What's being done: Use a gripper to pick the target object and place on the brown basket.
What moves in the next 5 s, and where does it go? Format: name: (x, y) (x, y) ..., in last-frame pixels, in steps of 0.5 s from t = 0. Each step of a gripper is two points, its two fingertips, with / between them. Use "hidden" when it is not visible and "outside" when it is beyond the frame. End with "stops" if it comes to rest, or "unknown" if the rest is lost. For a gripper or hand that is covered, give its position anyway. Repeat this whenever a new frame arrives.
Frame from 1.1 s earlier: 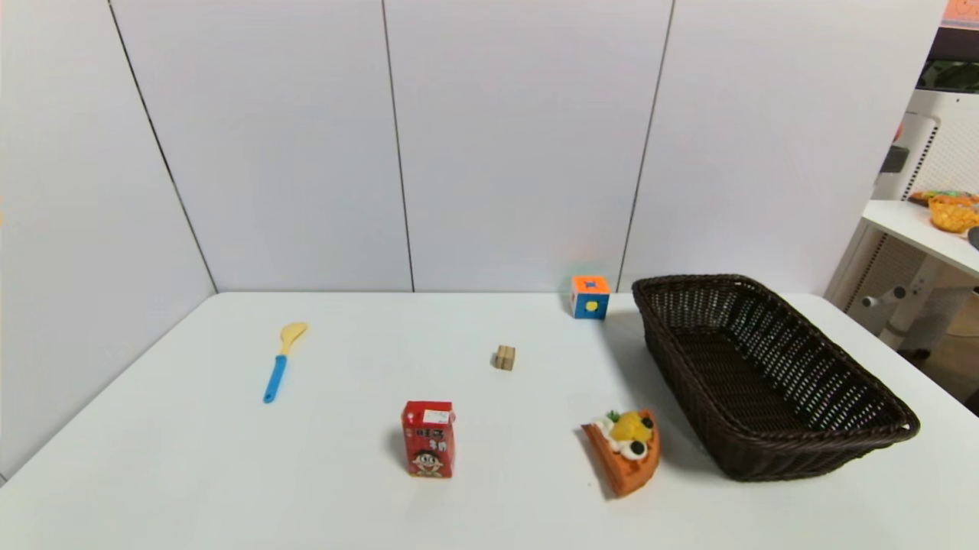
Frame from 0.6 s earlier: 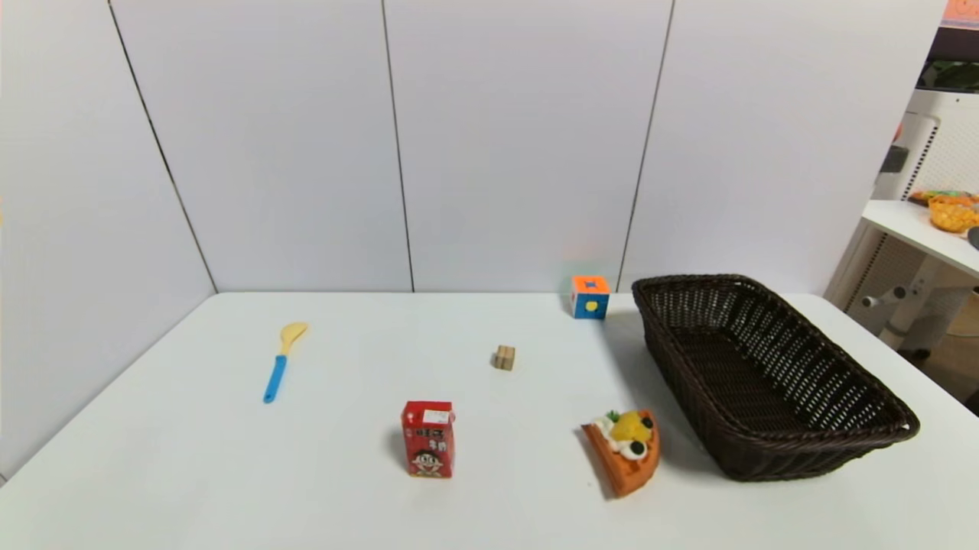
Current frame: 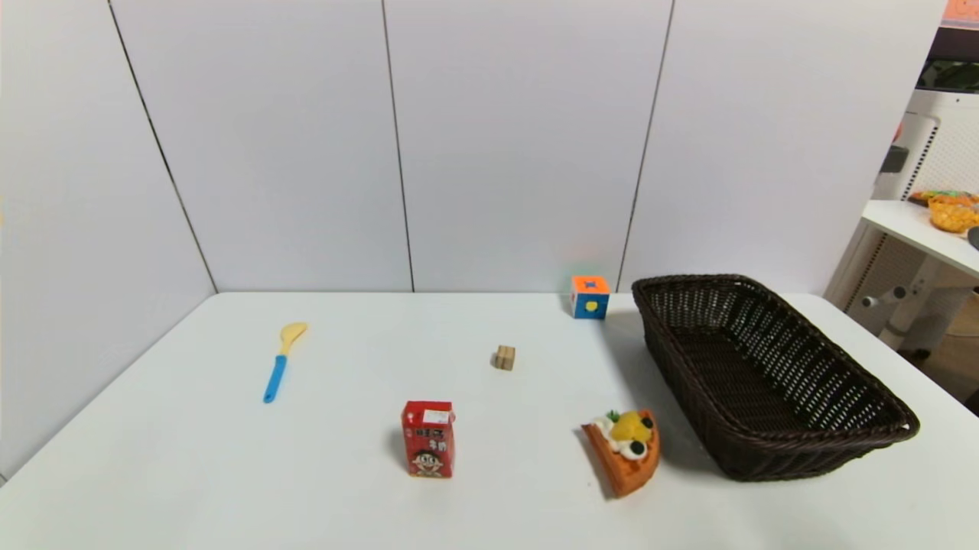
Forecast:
black robot gripper: outside outside outside (554, 163)/(593, 141) (534, 244)/(562, 208) (513, 324)/(532, 276) (497, 381)/(508, 325) (493, 377)/(505, 324) (493, 380)/(505, 327) stops

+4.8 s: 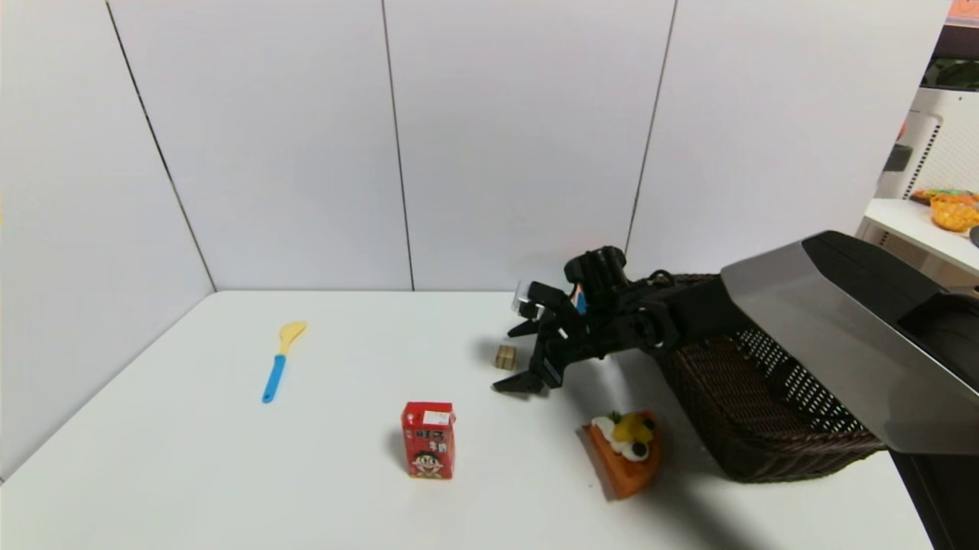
small wooden block: (505, 357) (505, 357) (502, 354) (606, 306) (710, 258) (796, 349) (780, 429) stops
black robot gripper: (493, 387)/(508, 333) (494, 378)/(505, 338) (496, 362)/(503, 344) (595, 315)/(606, 298) (694, 267)/(708, 252) (781, 358)/(795, 343) (768, 374)/(795, 339) (840, 330)/(890, 285) outside outside outside

